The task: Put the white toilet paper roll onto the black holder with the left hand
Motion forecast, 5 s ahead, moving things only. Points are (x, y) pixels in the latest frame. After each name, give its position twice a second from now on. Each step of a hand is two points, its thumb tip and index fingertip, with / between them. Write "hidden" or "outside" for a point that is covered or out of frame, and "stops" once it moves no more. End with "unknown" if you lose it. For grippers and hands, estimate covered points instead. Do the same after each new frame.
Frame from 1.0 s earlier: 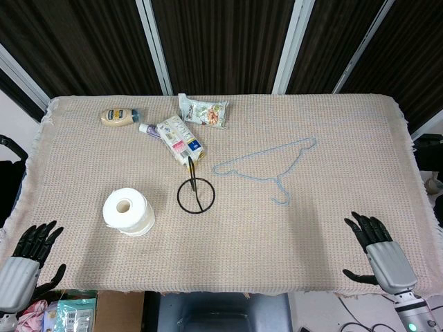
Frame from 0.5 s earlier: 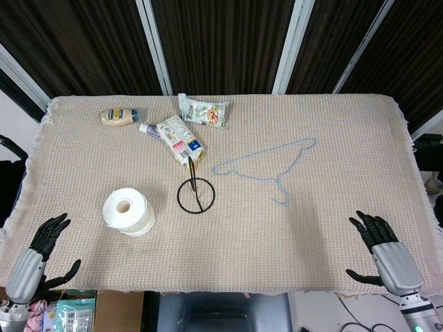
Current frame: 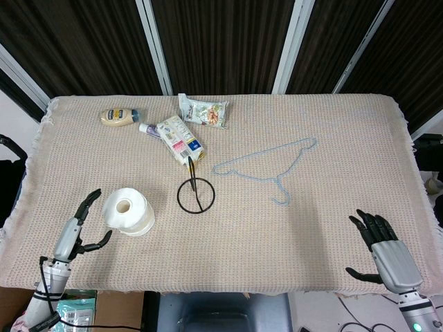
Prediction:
white toilet paper roll: (129, 212) (129, 212) (131, 211) (131, 210) (113, 200) (124, 167) (166, 147) (181, 147) (188, 158) (190, 169) (195, 190)
left robot hand: (111, 232)/(100, 192) (121, 229)/(111, 191) (130, 227)/(121, 190) (129, 225)/(125, 192) (109, 221)/(103, 184) (118, 194)/(113, 151) (161, 169)/(161, 126) (179, 166)/(181, 126) (187, 175)/(190, 137) (186, 181)/(187, 137) (164, 195)/(163, 151)
right robot hand: (347, 269)/(350, 217) (348, 268)/(352, 217) (348, 268)/(352, 216) (348, 269)/(352, 217) (347, 272)/(350, 219) (350, 270)/(355, 217) (357, 266)/(363, 213) (358, 268)/(365, 213) (359, 269)/(367, 214) (360, 268)/(368, 213) (356, 269)/(363, 215)

